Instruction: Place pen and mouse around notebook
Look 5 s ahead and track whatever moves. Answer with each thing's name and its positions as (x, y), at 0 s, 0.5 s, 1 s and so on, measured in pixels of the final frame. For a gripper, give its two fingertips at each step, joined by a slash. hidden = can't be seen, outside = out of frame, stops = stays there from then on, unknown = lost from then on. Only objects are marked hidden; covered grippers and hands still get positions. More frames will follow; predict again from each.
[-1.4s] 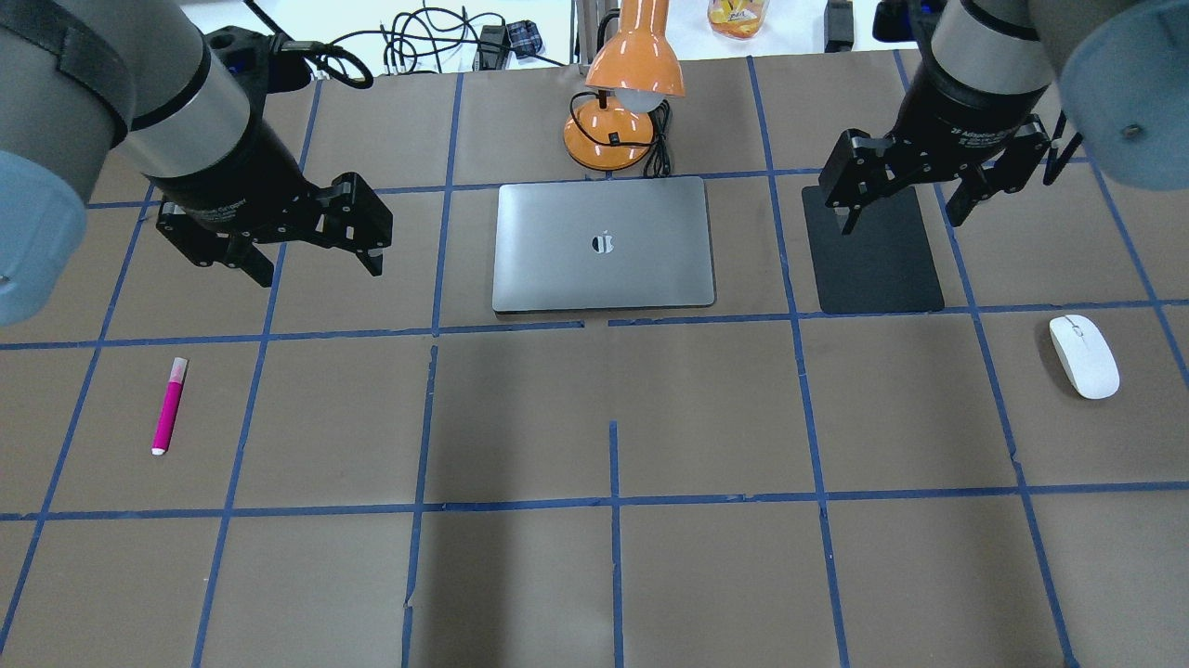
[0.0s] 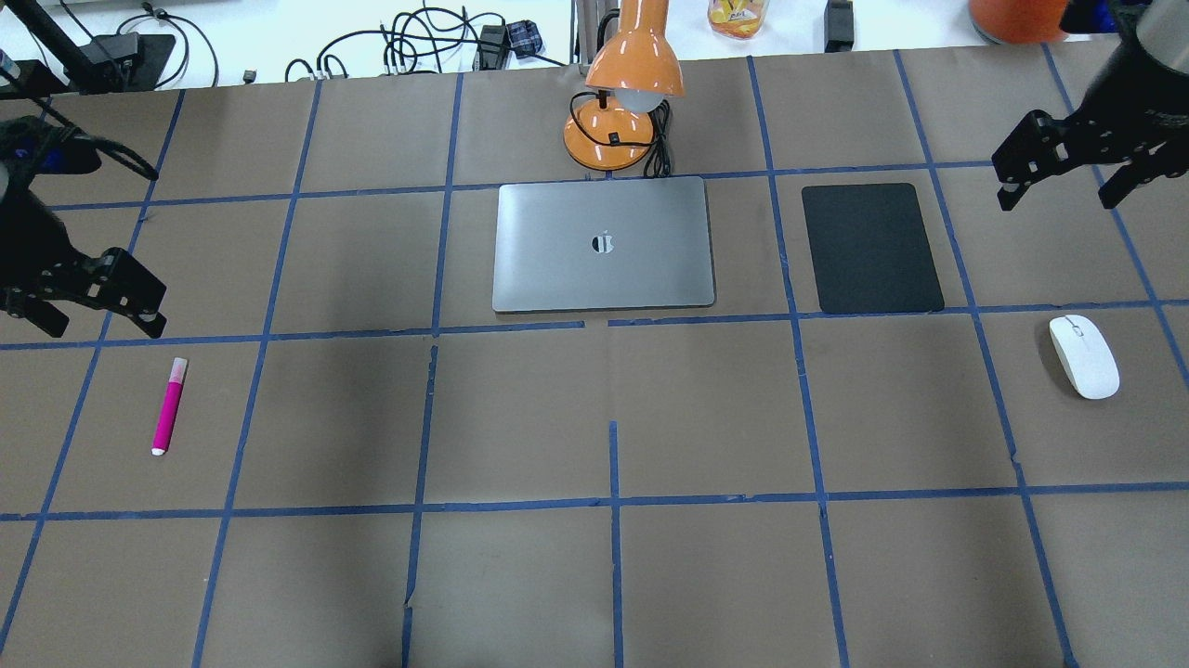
pink pen: (169, 406) (169, 406) (169, 406) (169, 406) (169, 406) (165, 406) (177, 399) (257, 378) (392, 365) (528, 387) (587, 406)
white computer mouse: (1083, 356) (1083, 356) (1083, 356) (1083, 356) (1083, 356) (1083, 356) (1083, 356) (1083, 356) (1092, 352) (1060, 311) (992, 268)
robot's left gripper: (68, 330)/(158, 330) (82, 360)/(153, 367) (118, 386)/(179, 387) (132, 401)/(183, 400) (151, 411)/(185, 409) (163, 412)/(175, 411) (162, 406)/(174, 404) (242, 387)/(254, 381) (386, 374)/(396, 365) (541, 393)/(547, 381) (602, 421)/(604, 408)
robot's right gripper: (1007, 205)/(1101, 203) (1073, 241)/(1154, 236) (1068, 289)/(1141, 282) (1063, 312)/(1132, 302) (1062, 330)/(1127, 321) (1053, 340)/(1115, 332) (1045, 352)/(1107, 347) (1053, 352)/(1097, 348) (1064, 350)/(1105, 346) (1043, 310)/(1085, 304) (953, 240)/(997, 235)

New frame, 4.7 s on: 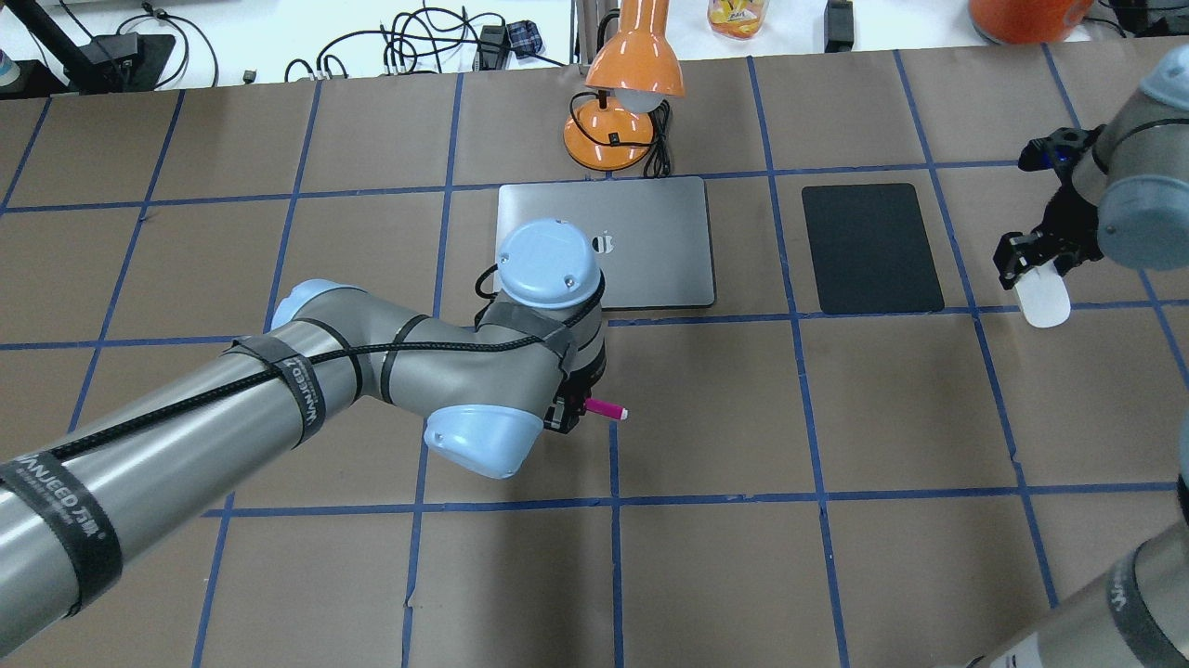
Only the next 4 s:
pink pen: (576, 401) (595, 409) (613, 418) stops
white computer mouse: (1037, 288) (960, 254) (887, 223) (875, 232) stops
robot's left gripper: (576, 408)/(580, 396) (614, 421)/(616, 409) (612, 422)/(622, 386) (549, 401)/(604, 350) (417, 349)/(506, 329) (333, 270)/(430, 263) (308, 226)/(404, 216) stops
robot's right gripper: (1006, 281)/(1049, 274) (918, 223)/(960, 221) (862, 214)/(902, 216) (850, 228)/(889, 230) (845, 219)/(905, 221) (862, 196)/(932, 199) (903, 202)/(991, 207) (877, 222)/(977, 229) (868, 231)/(972, 238)

